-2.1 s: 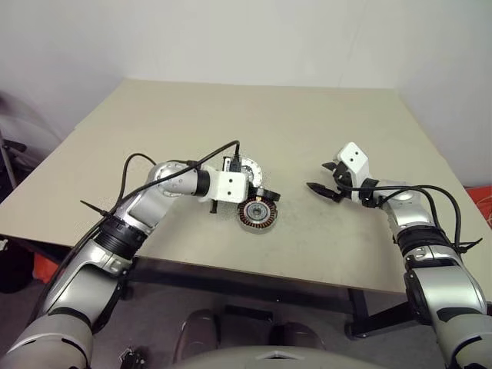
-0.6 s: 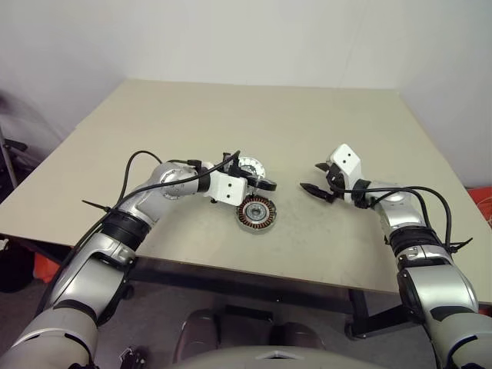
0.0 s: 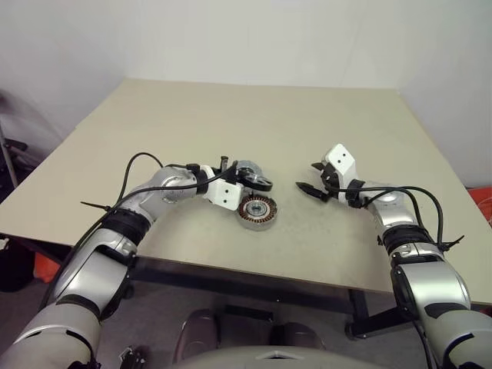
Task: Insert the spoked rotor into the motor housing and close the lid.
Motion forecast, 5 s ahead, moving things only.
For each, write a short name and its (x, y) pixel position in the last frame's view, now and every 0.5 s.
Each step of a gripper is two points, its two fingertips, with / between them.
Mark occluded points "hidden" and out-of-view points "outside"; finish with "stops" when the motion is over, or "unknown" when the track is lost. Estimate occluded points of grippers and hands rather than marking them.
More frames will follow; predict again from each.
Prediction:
spoked rotor: (254, 181) (260, 176) (270, 183) (268, 191) (262, 198) (260, 202) (251, 203) stops
left gripper: (250, 176)/(246, 184) (255, 170)/(250, 179) (262, 175)/(258, 185) (260, 182)/(255, 191) (258, 182)/(248, 200) (254, 179)/(242, 200) (235, 158)/(234, 179) (204, 139)/(215, 155) (199, 161)/(214, 171) (201, 168)/(216, 176) (201, 168)/(215, 175)
right gripper: (295, 182)/(311, 165) (295, 184)/(311, 166) (295, 185)/(310, 167) (294, 183)/(309, 165) (294, 181)/(309, 163) (294, 180)/(309, 163) (293, 181)/(308, 163) (286, 151)/(301, 146) (287, 181)/(294, 178) (270, 190)/(276, 187) (256, 199)/(260, 196)

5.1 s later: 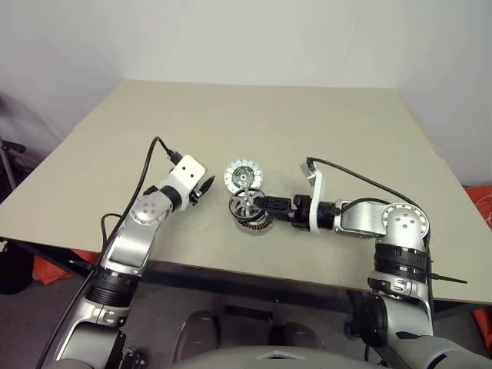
left gripper: (201, 168)/(215, 175) (198, 168)/(213, 175) (200, 165)/(214, 171) (201, 168)/(215, 175) (199, 170)/(213, 178) (201, 175)/(214, 181) (200, 175)/(213, 182) (200, 176)/(213, 183) stops
right gripper: (253, 201)/(258, 198) (251, 201)/(254, 198) (254, 203)/(258, 200) (257, 204)/(260, 201) (253, 210)/(256, 207) (260, 204)/(263, 202) (260, 206)/(263, 203) (259, 206)/(262, 204) (263, 205)/(266, 202) (264, 204)/(268, 202) (261, 200)/(264, 198)

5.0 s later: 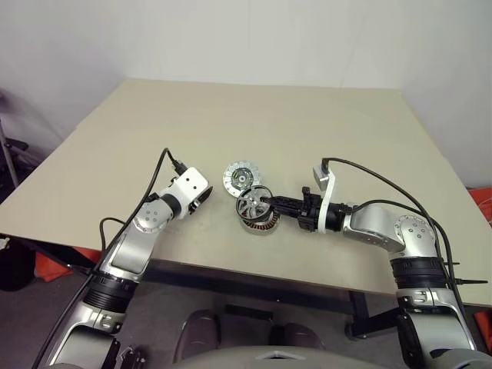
spoked rotor: (254, 203) (254, 207) (254, 209) (254, 211) (254, 211) (254, 211) (254, 211) (258, 210) (258, 214) stops
round silver motor lid: (242, 178) (242, 178) (238, 181) (235, 184) stops
left gripper: (200, 179)/(213, 186) (200, 180)/(213, 187) (199, 181)/(212, 188) (199, 182)/(211, 189) (199, 183)/(212, 191) (199, 185)/(211, 193) (198, 186)/(211, 193) (197, 186)/(209, 194) (194, 179)/(207, 186) (191, 169)/(204, 177) (191, 165)/(204, 173)
right gripper: (261, 200)/(264, 198) (265, 204)/(268, 202) (269, 202)/(267, 194) (274, 191)/(270, 181) (266, 198)/(263, 194) (248, 194)/(246, 191) (251, 201)/(249, 198) (258, 204)/(258, 201) (258, 206)/(258, 203) (253, 206)/(253, 203) (253, 201)/(254, 197)

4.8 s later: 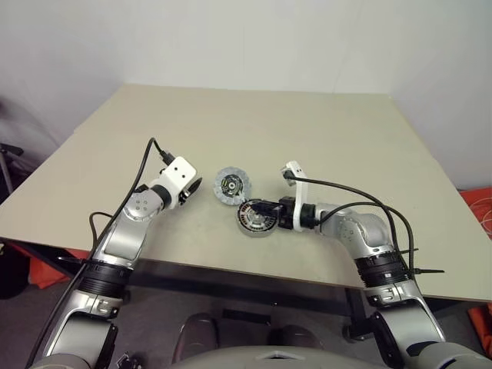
left gripper: (190, 170)/(202, 178) (194, 158)/(208, 166) (198, 156)/(214, 167) (203, 161)/(217, 175) (206, 163)/(219, 178) (207, 166)/(220, 179) (206, 168)/(218, 182) (205, 170)/(218, 183) (205, 175)/(218, 187) stops
right gripper: (250, 208)/(250, 204) (258, 191)/(259, 185) (277, 220)/(265, 194) (269, 236)/(260, 212) (270, 243)/(261, 220) (275, 245)/(266, 220) (278, 247)/(269, 222) (282, 248)/(272, 223) (284, 243)/(273, 218) (283, 245)/(271, 220) (278, 238)/(268, 217)

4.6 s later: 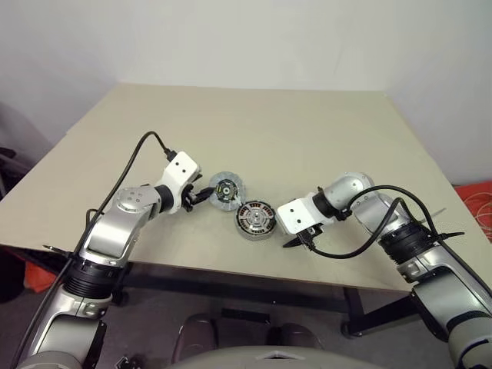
spoked rotor: (256, 218) (255, 213) (254, 208) (257, 207) (259, 207) (260, 207) (259, 207) (260, 207) (261, 208) (260, 203) (258, 197)
motor housing with copper coils: (256, 221) (255, 216) (254, 211) (257, 210) (259, 210) (260, 210) (259, 210) (260, 210) (261, 211) (260, 206) (257, 200)
round silver motor lid: (227, 191) (234, 183) (241, 174) (243, 174) (242, 175) (241, 175) (240, 175) (242, 175) (243, 175) (251, 174) (264, 174)
left gripper: (203, 175)/(216, 188) (201, 175)/(215, 187) (200, 175)/(214, 187) (199, 175)/(213, 187) (198, 175)/(213, 187) (197, 175)/(212, 187) (195, 175)/(209, 187) stops
right gripper: (282, 246)/(271, 221) (278, 236)/(267, 216) (273, 227)/(263, 210) (278, 231)/(267, 210) (283, 239)/(271, 211) (286, 245)/(272, 212) (287, 245)/(269, 213) (284, 238)/(270, 214) (278, 227)/(270, 213) (271, 218)/(267, 208) (260, 211)/(262, 199)

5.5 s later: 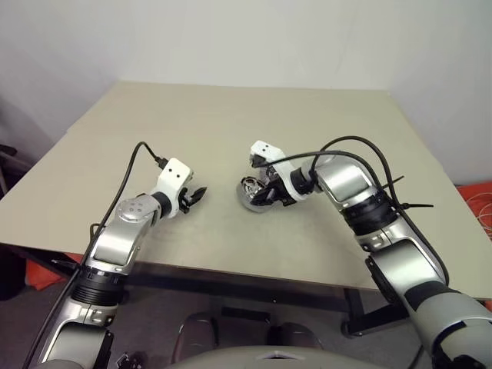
spoked rotor: (256, 191) (251, 191) (248, 185) (242, 185) (243, 188) (245, 189) (246, 189) (246, 189) hidden hidden hidden
motor housing with copper coils: (254, 194) (249, 194) (247, 188) (242, 189) (243, 191) stops
round silver motor lid: (277, 173) (282, 184) (283, 186) (277, 180) (280, 182) (284, 186) (285, 186) (277, 181) (254, 179) (245, 188) (244, 189)
left gripper: (193, 176)/(208, 187) (188, 179)/(202, 190) (186, 182)/(200, 194) (186, 182)/(200, 193) (188, 175)/(202, 185) (188, 164)/(202, 173) (191, 167)/(205, 176) (190, 170)/(204, 179) (186, 167)/(199, 176) (180, 161)/(194, 170) (185, 164)/(199, 173)
right gripper: (250, 203)/(256, 191) (237, 194)/(246, 185) (236, 184)/(245, 178) (236, 184)/(245, 177) (233, 170)/(246, 161) (248, 155)/(261, 147) (296, 171)/(299, 163) (285, 188)/(289, 178) (255, 182)/(265, 191) (241, 187)/(249, 195) (233, 194)/(244, 188)

